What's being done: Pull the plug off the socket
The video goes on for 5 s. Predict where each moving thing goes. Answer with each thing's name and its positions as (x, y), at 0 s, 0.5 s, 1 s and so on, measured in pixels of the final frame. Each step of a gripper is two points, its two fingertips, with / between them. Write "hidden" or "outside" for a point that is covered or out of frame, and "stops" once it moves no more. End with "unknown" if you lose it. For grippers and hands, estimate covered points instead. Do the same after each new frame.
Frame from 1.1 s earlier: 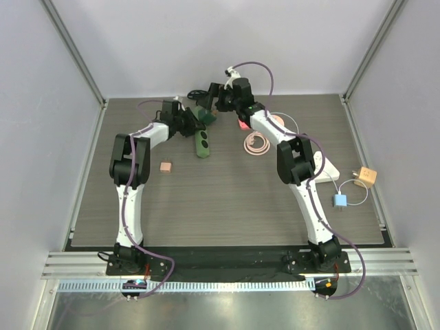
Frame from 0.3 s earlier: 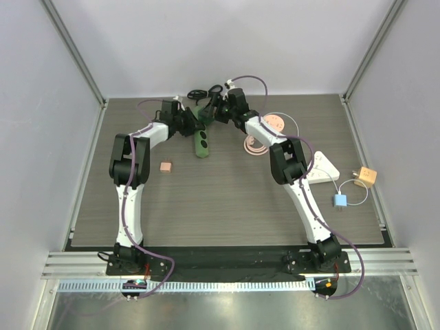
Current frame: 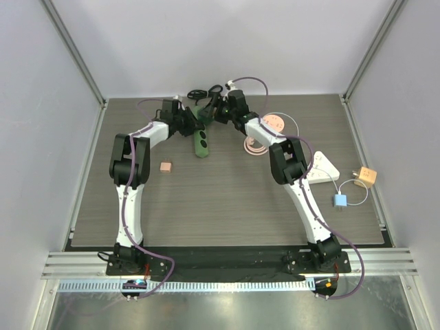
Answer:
green power strip: (200, 132) (202, 133) (206, 134) (207, 135) (207, 135) (205, 135) (193, 134) (174, 132) (163, 133) stops
dark green cube plug: (205, 115) (209, 117) (212, 118) (213, 119) (216, 119) (218, 119) (228, 112) (232, 109) (232, 106) (227, 113) (225, 117)
robot's left gripper: (199, 131)/(203, 128) (201, 132)/(205, 128) (203, 133)/(208, 130) (206, 133)/(210, 130) (205, 133)/(209, 130) (202, 133)/(206, 130) (193, 131)/(198, 128) (172, 129)/(177, 126) (157, 133)/(167, 124) (150, 136)/(162, 125) (161, 135)/(173, 125)
robot's right gripper: (201, 114)/(211, 118) (208, 114)/(214, 120) (209, 116)/(219, 119) (215, 116)/(222, 121) (215, 115)/(222, 120) (208, 115)/(219, 119) (238, 101)/(243, 108) (225, 108)/(233, 113) (228, 104)/(237, 107) (219, 113)/(229, 117) (220, 115)/(229, 118)

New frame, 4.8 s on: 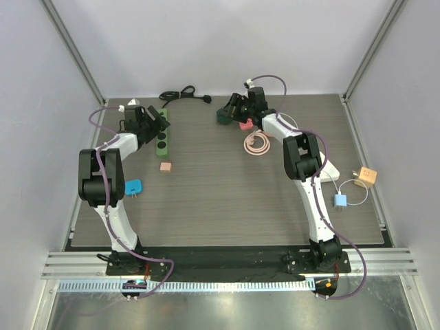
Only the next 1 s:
robot's left gripper: (156, 134)/(168, 124) (162, 133)/(174, 123) (166, 131)/(178, 122)
robot's right gripper: (219, 115)/(229, 118) (218, 114)/(232, 119) (222, 107)/(238, 111)

